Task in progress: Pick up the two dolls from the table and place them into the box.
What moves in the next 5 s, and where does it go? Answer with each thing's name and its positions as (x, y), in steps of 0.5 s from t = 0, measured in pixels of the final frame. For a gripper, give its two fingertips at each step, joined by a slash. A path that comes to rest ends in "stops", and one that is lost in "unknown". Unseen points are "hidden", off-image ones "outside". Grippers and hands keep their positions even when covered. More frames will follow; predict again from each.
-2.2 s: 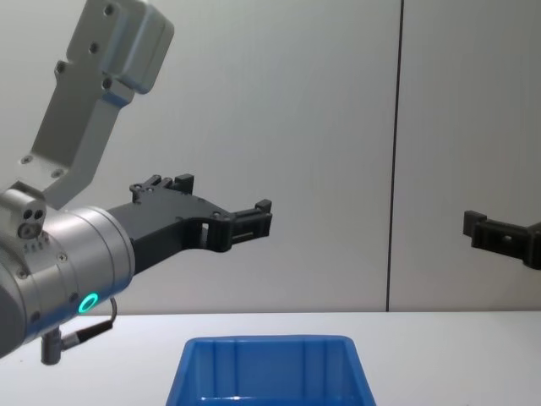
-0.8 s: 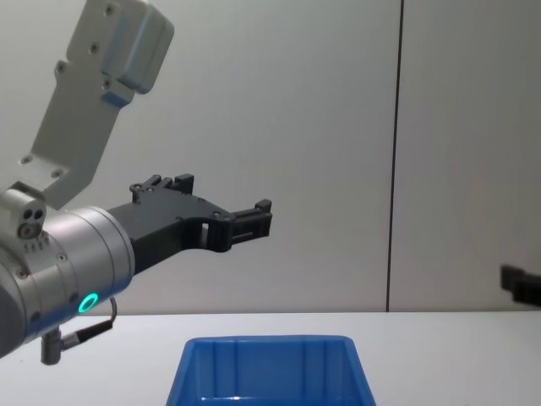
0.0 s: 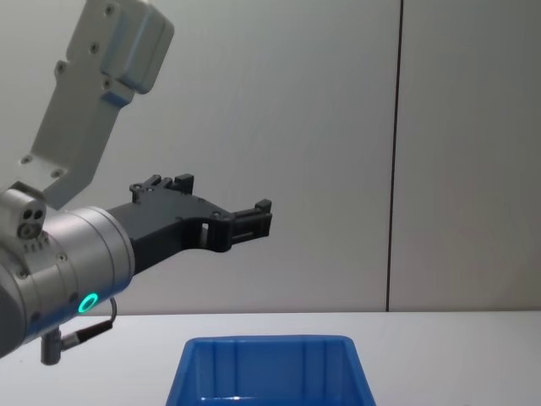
brown toy lion: hidden hidden hidden (531, 367) (475, 334) (372, 364) (269, 394) (238, 404) (250, 404) stops
right gripper: outside outside outside outside (474, 346)/(500, 327) (402, 353)/(439, 326) (331, 359)/(378, 324) (338, 367)/(391, 329) (399, 378)/(453, 349) (461, 404)/(506, 404) outside

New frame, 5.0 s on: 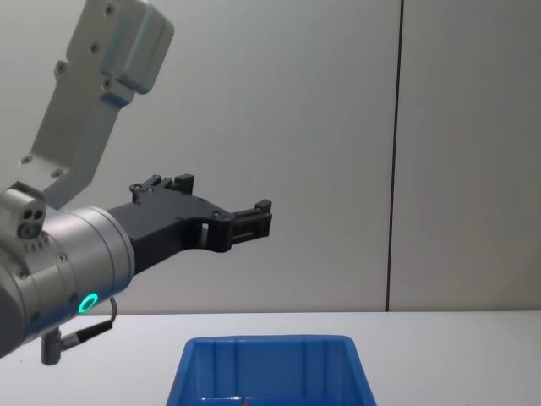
pink toy pig: hidden (467, 404) (436, 373) (369, 320) hidden hidden hidden hidden hidden hidden hidden
left gripper: (188, 183)/(265, 208) (188, 183)/(265, 208) (188, 183)/(265, 208) (188, 183)/(265, 208) (188, 183)/(265, 208) (188, 183)/(265, 208) (176, 194)/(255, 220) (119, 253)/(203, 278) (62, 311)/(151, 336) (17, 358)/(110, 382) outside
right gripper: outside outside (438, 378)/(456, 362) (386, 347)/(405, 332) (321, 338)/(353, 314) (331, 343)/(377, 311) (377, 340)/(429, 307) (395, 342)/(447, 310) (414, 345)/(465, 312) (430, 347)/(480, 315) (430, 347)/(481, 315)

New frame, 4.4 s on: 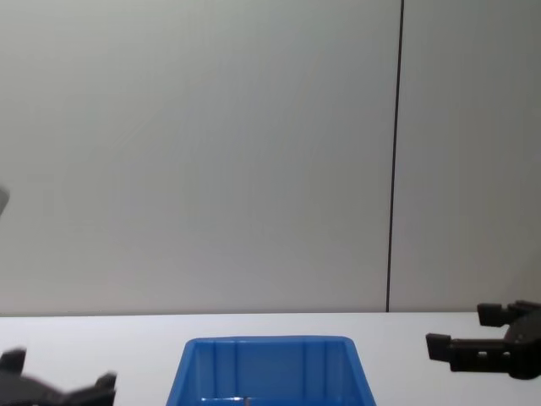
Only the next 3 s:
blue ball toy: hidden hidden hidden hidden hidden (150, 353) (238, 397)
left gripper: (17, 358)/(110, 382) outside outside outside outside (128, 323)/(172, 337) (201, 258)/(264, 280)

